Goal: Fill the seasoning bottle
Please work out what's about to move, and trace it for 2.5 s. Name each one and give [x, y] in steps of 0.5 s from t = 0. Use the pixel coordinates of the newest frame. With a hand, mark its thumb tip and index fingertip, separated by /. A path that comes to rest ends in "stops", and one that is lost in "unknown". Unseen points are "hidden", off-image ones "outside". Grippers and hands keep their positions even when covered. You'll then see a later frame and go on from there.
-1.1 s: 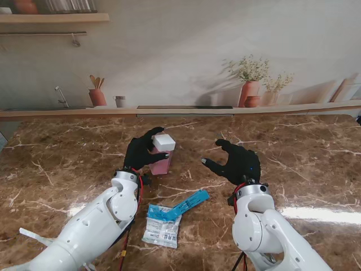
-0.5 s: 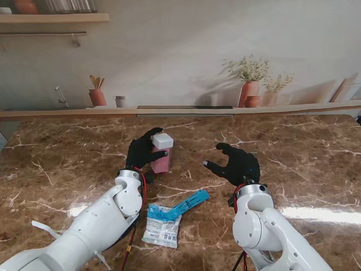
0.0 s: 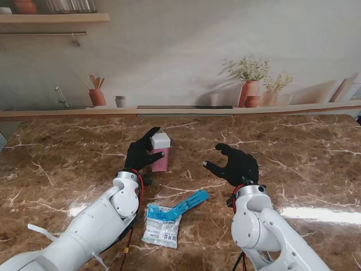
left hand: [164, 154]/[160, 128] [158, 162]/[152, 128] [156, 162]/[146, 124] [156, 165]/[146, 126] [157, 171]/[148, 132] [158, 177]/[151, 137]
right hand: [203, 163]/[215, 147] [203, 163]/[215, 147] [203, 163]/[214, 145] [204, 164]/[212, 144] [203, 166]/[210, 145] [203, 167]/[208, 145]

